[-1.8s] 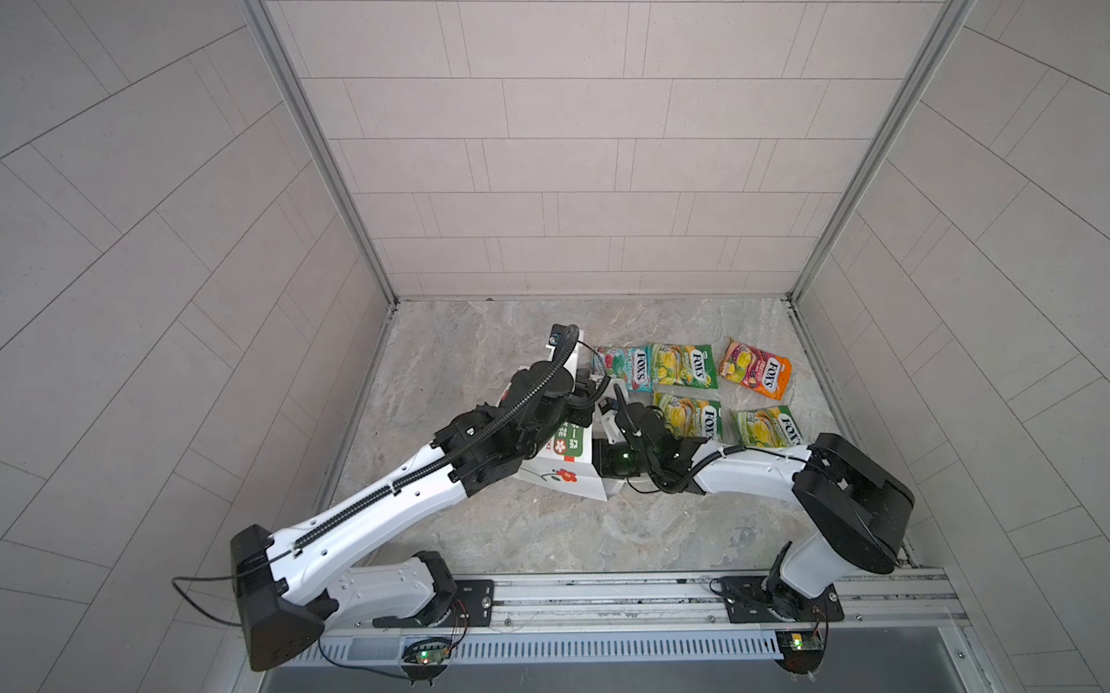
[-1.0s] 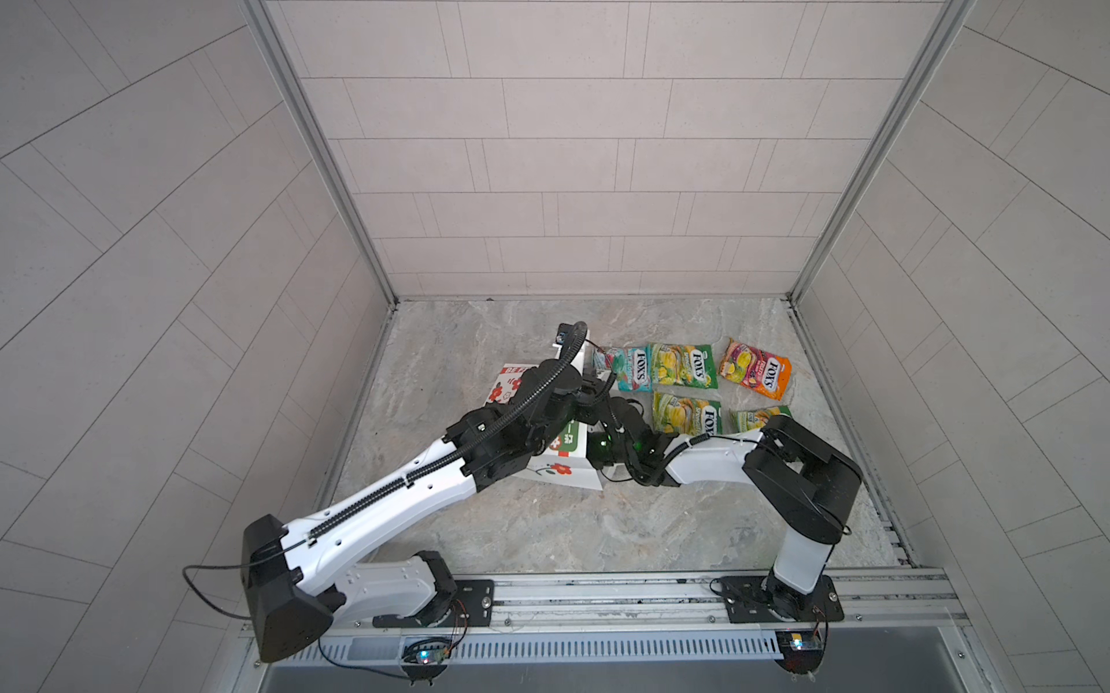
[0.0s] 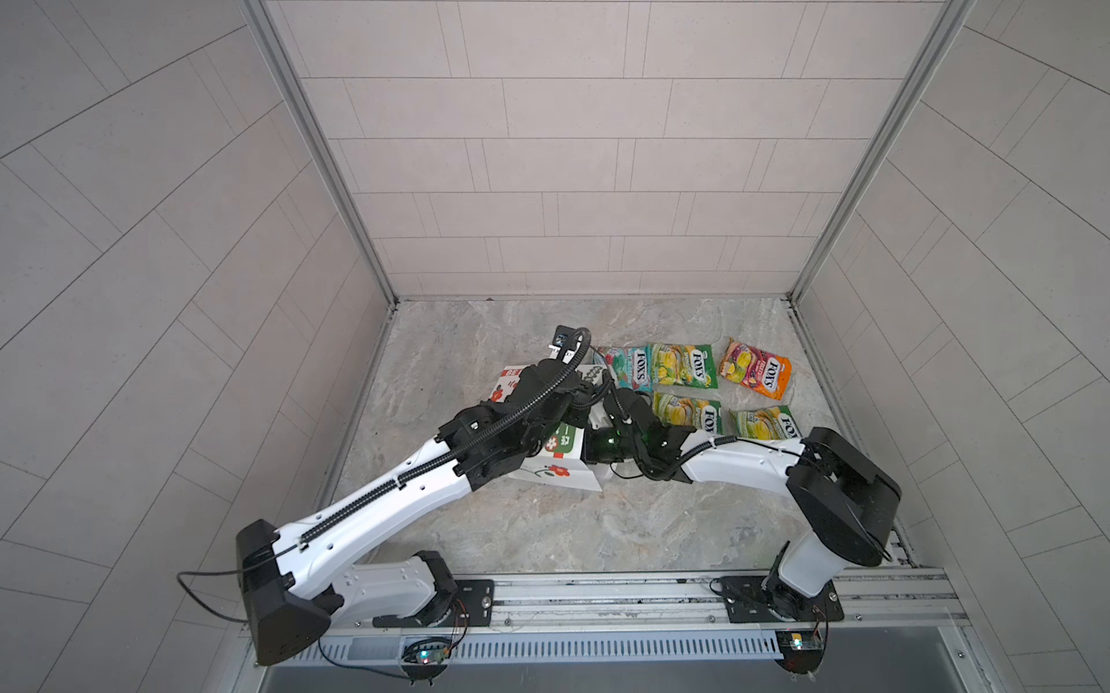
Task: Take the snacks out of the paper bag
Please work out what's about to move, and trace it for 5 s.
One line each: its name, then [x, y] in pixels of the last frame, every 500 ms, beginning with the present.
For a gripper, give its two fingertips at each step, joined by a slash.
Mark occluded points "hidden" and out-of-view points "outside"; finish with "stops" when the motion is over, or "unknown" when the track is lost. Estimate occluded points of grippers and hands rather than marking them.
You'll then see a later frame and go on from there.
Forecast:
white paper bag with flower print: [543, 424] [542, 422] [541, 421] [533, 424] [529, 427] [529, 428] [530, 425] [530, 422] [524, 424] [512, 426] [512, 426]
teal candy packet: hidden hidden [605, 425] [601, 440] [596, 453] [597, 456] [602, 440] [617, 415] [652, 399] [665, 396] [622, 409]
left gripper: [586, 411]/[591, 411] [583, 413]/[588, 413] [581, 414]/[586, 414] [585, 414]/[590, 414] [588, 413]/[593, 413] [588, 412]/[593, 412] [581, 412]/[586, 412] [568, 413]/[573, 413] [550, 415]/[555, 415] [524, 414]/[529, 414] [517, 412]/[522, 412]
right gripper: [560, 449]/[560, 442] [592, 436]/[592, 431] [620, 428]/[620, 424] [622, 445]/[622, 441] [613, 454]/[613, 451] [612, 458]/[612, 454] [615, 444]/[615, 440] [626, 417]/[626, 414] [654, 393]/[654, 389] [668, 392]/[668, 388] [634, 406]/[634, 402]

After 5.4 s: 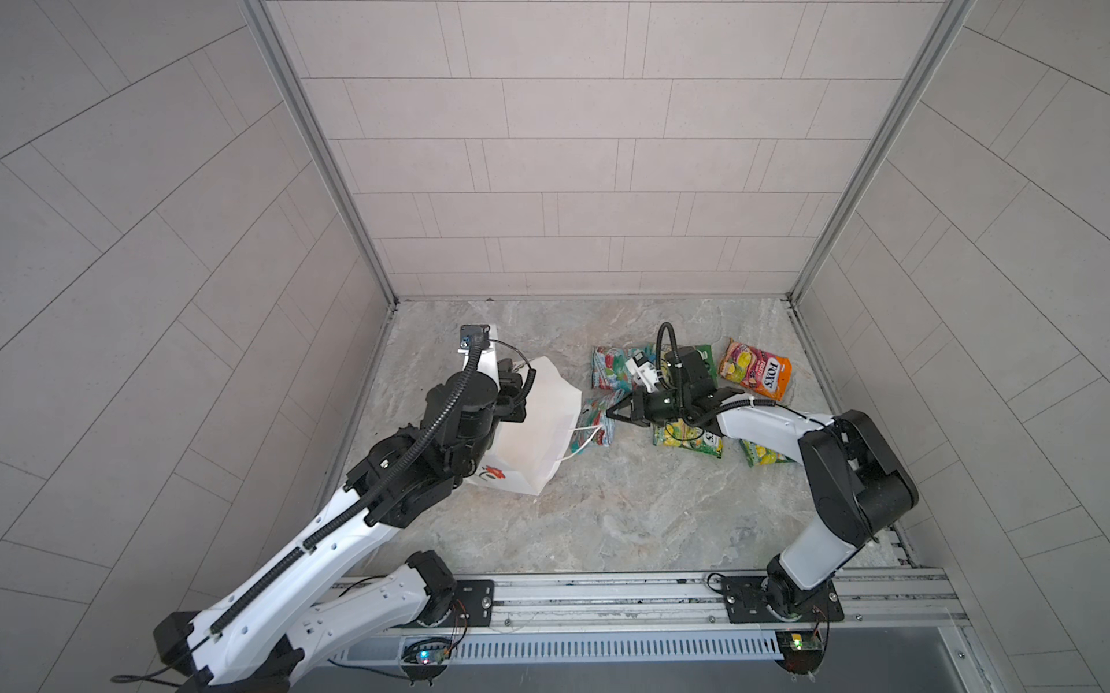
white paper bag with flower print: [513, 426] [515, 424] [524, 408] [533, 390] [567, 364] [562, 354] stops
teal candy packet: [586, 424] [605, 421] stops
left gripper: [515, 411]/[520, 411] [517, 409]/[522, 409] [527, 378]/[532, 377] [536, 345]/[541, 343] [557, 319]/[562, 316] [528, 314]/[532, 300] [511, 315]/[515, 297] [512, 312]/[517, 294] [492, 317]/[495, 298] [457, 352]/[462, 334] [441, 402]/[459, 394]
right gripper: [605, 414]/[605, 411] [628, 416]/[628, 412] [647, 418]/[648, 407] [668, 416]/[668, 404] [678, 415]/[678, 403] [682, 416]/[682, 404] [684, 416]/[684, 404] [689, 418]/[690, 406] [706, 418]/[709, 405] [730, 413]/[739, 401] [744, 415]/[760, 406]

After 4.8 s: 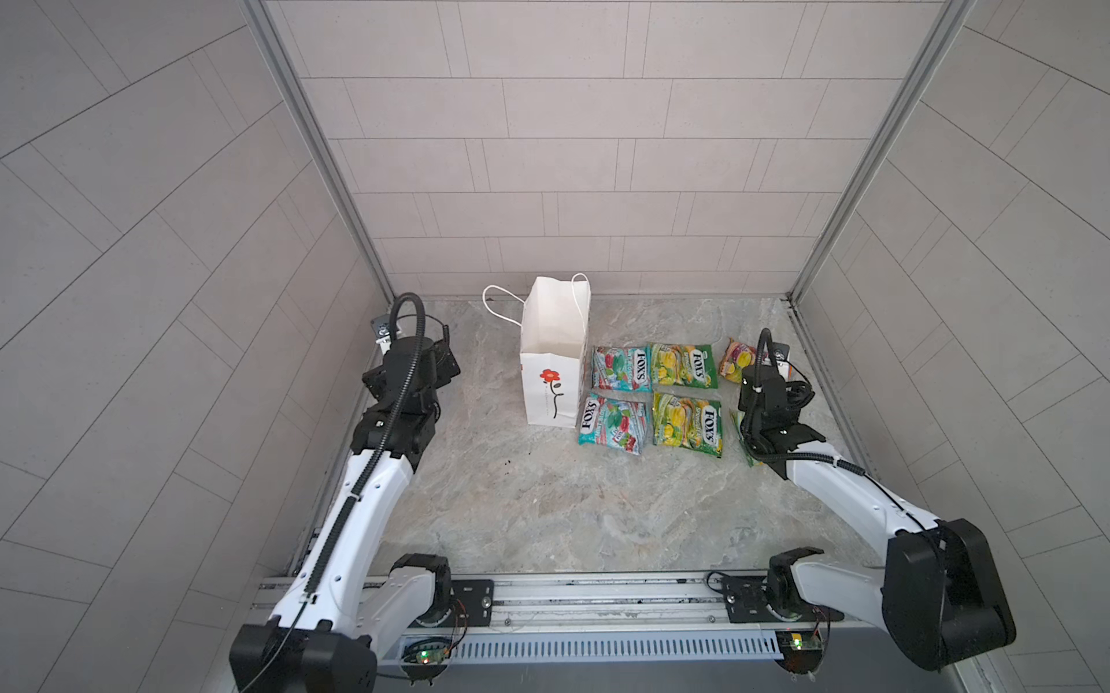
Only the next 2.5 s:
left gripper: [444, 379]/[456, 367] [438, 419]/[461, 414] stops

